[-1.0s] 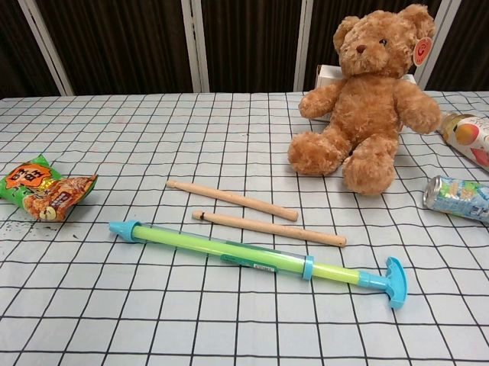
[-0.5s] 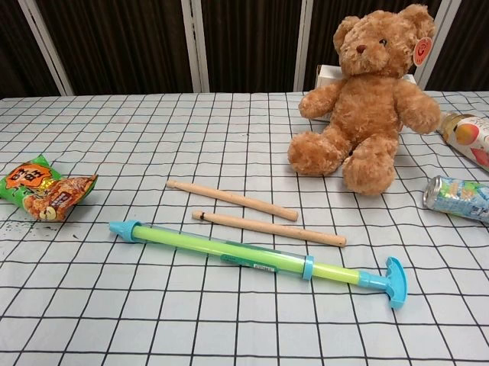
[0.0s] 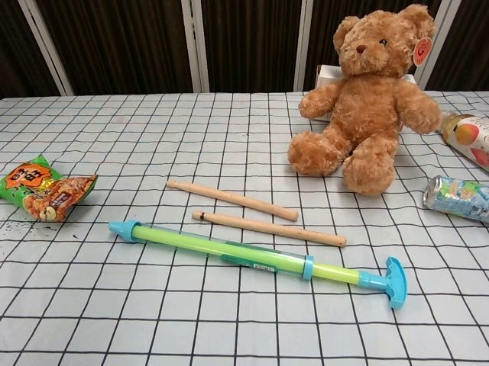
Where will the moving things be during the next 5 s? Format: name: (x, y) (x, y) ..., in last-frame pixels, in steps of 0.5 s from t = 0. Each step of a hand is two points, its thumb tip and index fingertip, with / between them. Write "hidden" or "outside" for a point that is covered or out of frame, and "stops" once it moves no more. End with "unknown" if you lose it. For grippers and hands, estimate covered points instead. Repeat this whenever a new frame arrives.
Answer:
black five-fingered robot hand: outside outside (440, 137)/(447, 118) (432, 128)/(442, 112) (420, 119)/(434, 105) (407, 116)/(423, 101) (406, 115)/(420, 100) (407, 115)/(418, 101) (407, 114)/(417, 99) (406, 108)/(415, 94) (404, 111)/(414, 95)

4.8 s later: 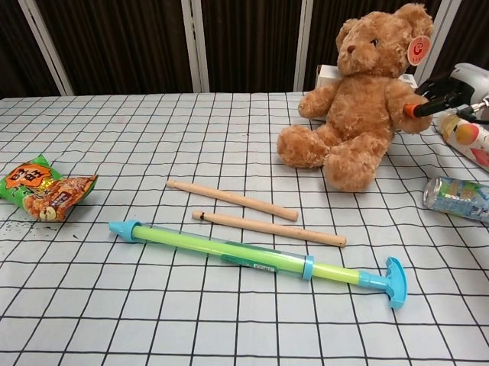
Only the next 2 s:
brown teddy bear: (359, 101) (359, 101) (366, 104) (369, 105) (365, 103)
black five-fingered robot hand: (405, 110)/(414, 95) (403, 112)/(413, 96) (410, 118)/(419, 101) (406, 127)/(423, 95) (460, 126)/(481, 103)

